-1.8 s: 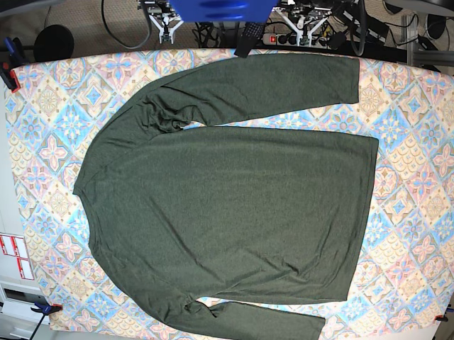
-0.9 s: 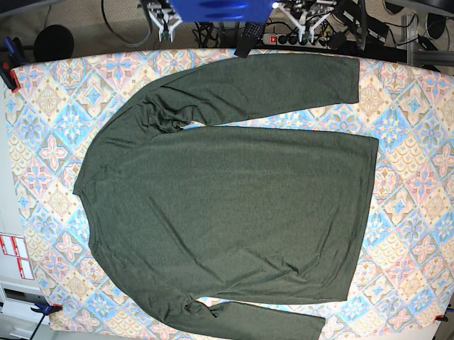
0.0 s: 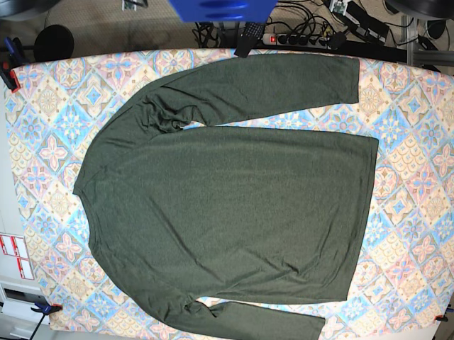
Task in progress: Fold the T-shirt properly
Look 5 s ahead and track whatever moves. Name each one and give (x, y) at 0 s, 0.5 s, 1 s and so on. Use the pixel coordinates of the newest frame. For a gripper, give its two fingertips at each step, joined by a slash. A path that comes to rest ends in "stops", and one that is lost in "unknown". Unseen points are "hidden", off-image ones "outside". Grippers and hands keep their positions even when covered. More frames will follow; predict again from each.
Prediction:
robot's left gripper: outside (337, 12)/(336, 12) (348, 48)/(347, 48) (366, 82)/(353, 81) (360, 78)/(344, 80) (349, 72)/(334, 74) (323, 68)/(319, 67) (332, 71)/(331, 71) (336, 82)/(335, 82) stops
robot's right gripper: outside outside (97, 26)/(96, 26) (94, 39)/(94, 39) (98, 40)/(98, 40) (99, 43)/(98, 42) (98, 52)/(97, 52) (115, 62)/(112, 61) (116, 119)/(106, 117) (119, 125)/(107, 123) (103, 130)/(92, 126)

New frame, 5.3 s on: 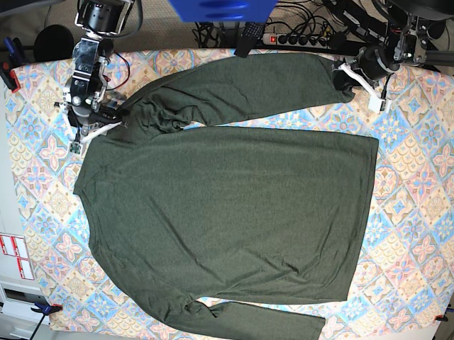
dark green long-sleeved T-shirt: (226, 198) (226, 198) (226, 199) (227, 206) (226, 215) (226, 219) (226, 221) (226, 220) stops
robot's left gripper: (335, 82)/(334, 82) (335, 81)/(334, 81) (335, 81)/(334, 81) (356, 113)/(355, 113) (366, 166)/(364, 166) (376, 169)/(375, 169) (374, 162)/(369, 163) (379, 145)/(364, 149) (379, 138)/(365, 144) (351, 143)/(342, 146) (352, 135)/(351, 135)
robot's right gripper: (104, 126)/(93, 122) (106, 140)/(95, 136) (107, 136)/(100, 133) (103, 135)/(102, 134) (103, 136)/(102, 136) (100, 144)/(99, 143) (103, 155)/(102, 155) (103, 153)/(102, 153) (103, 153)/(102, 153) (103, 153)/(102, 153) (97, 155)/(97, 155)

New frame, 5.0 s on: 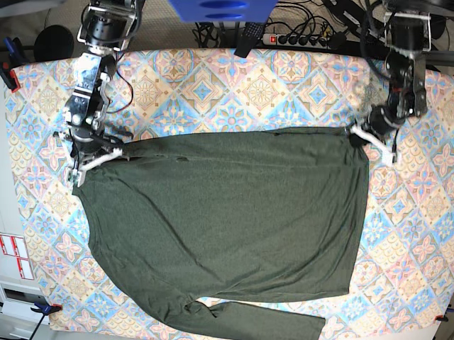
dark green long-sleeved T-shirt: (225, 217) (223, 198) (230, 176) (243, 164) (243, 164) (243, 164) (243, 164) (241, 165) (235, 169) (233, 182) (233, 199)
robot's left gripper: (352, 135)/(351, 135) (363, 94)/(361, 94) (375, 77)/(373, 77) (381, 94)/(379, 93) (377, 93)/(375, 93) (376, 93)/(375, 92) (377, 93)/(375, 93) (377, 96)/(375, 96) (377, 97)/(375, 97) (373, 131)/(371, 131) (380, 152)/(378, 153)
robot's right gripper: (97, 155)/(97, 155) (92, 119)/(91, 119) (86, 94)/(86, 93) (82, 88)/(82, 87) (123, 105)/(109, 103) (131, 106)/(117, 98) (137, 102)/(124, 94) (126, 96)/(125, 96) (104, 96)/(103, 96) (101, 128)/(100, 127) (100, 147)/(99, 146)

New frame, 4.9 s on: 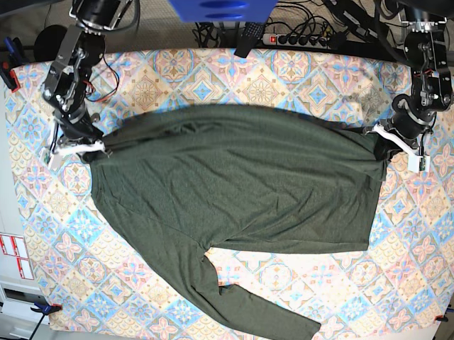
robot's left gripper: (377, 153)/(375, 153) (392, 153)/(390, 154) (393, 162)/(391, 163) (386, 168)/(384, 169) (386, 158)/(385, 159) (382, 156)/(369, 161) (389, 157)/(375, 159) (380, 135)/(366, 137) (375, 125)/(364, 131) (363, 144)/(354, 153) (353, 148)/(352, 149)
robot's right gripper: (99, 150)/(98, 150) (95, 142)/(94, 142) (97, 131)/(97, 130) (107, 138)/(107, 138) (110, 154)/(107, 151) (110, 147)/(104, 140) (102, 152)/(94, 144) (123, 154)/(110, 144) (128, 141)/(116, 131) (121, 134)/(110, 122) (117, 141)/(110, 128)

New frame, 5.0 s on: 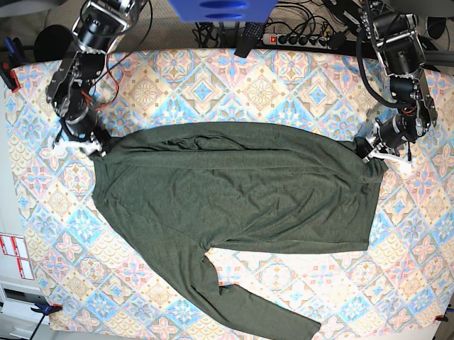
dark green long-sleeved T-shirt: (233, 203) (231, 201) (226, 189) (223, 160) (223, 144) stops
robot's left gripper: (353, 148)/(352, 149) (353, 148)/(352, 149) (363, 129)/(361, 130) (377, 102)/(375, 102) (381, 85)/(379, 85) (383, 82)/(376, 83) (407, 91)/(399, 94) (404, 132)/(396, 134) (400, 140)/(393, 142) (390, 177)/(382, 180) (359, 181)/(350, 183)
robot's right gripper: (117, 141)/(110, 128) (117, 141)/(117, 140) (111, 106)/(110, 105) (97, 80)/(97, 79) (96, 71)/(96, 70) (100, 77)/(95, 67) (79, 82)/(75, 71) (69, 78)/(64, 68) (79, 71)/(74, 61) (80, 102)/(74, 91) (83, 112)/(77, 102)

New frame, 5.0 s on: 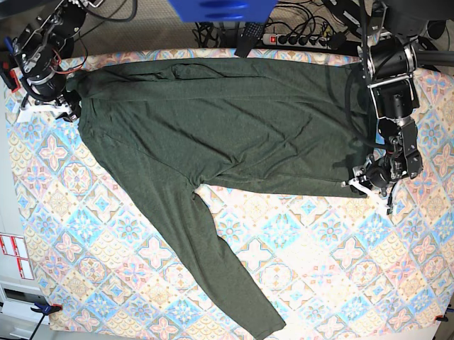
dark green long-sleeved T-shirt: (221, 145) (221, 145) (221, 145) (221, 145) (221, 145) (221, 144) (221, 143) (221, 142) (221, 142) (219, 141) (220, 135)
robot's left gripper: (359, 181)/(350, 183) (370, 181)/(361, 183) (370, 179)/(361, 181) (349, 177)/(344, 178) (350, 170)/(349, 170) (357, 161)/(356, 161) (353, 149)/(352, 149) (355, 148)/(354, 148) (355, 148)/(354, 148) (361, 150)/(360, 150) (372, 144)/(371, 144)
robot's right gripper: (83, 112)/(77, 102) (83, 115)/(77, 105) (82, 119)/(76, 109) (81, 128)/(75, 118) (93, 142)/(84, 134) (106, 159)/(93, 159) (117, 161)/(104, 163) (126, 164)/(113, 166) (118, 162)/(117, 162) (118, 151)/(117, 151) (112, 130)/(111, 130)

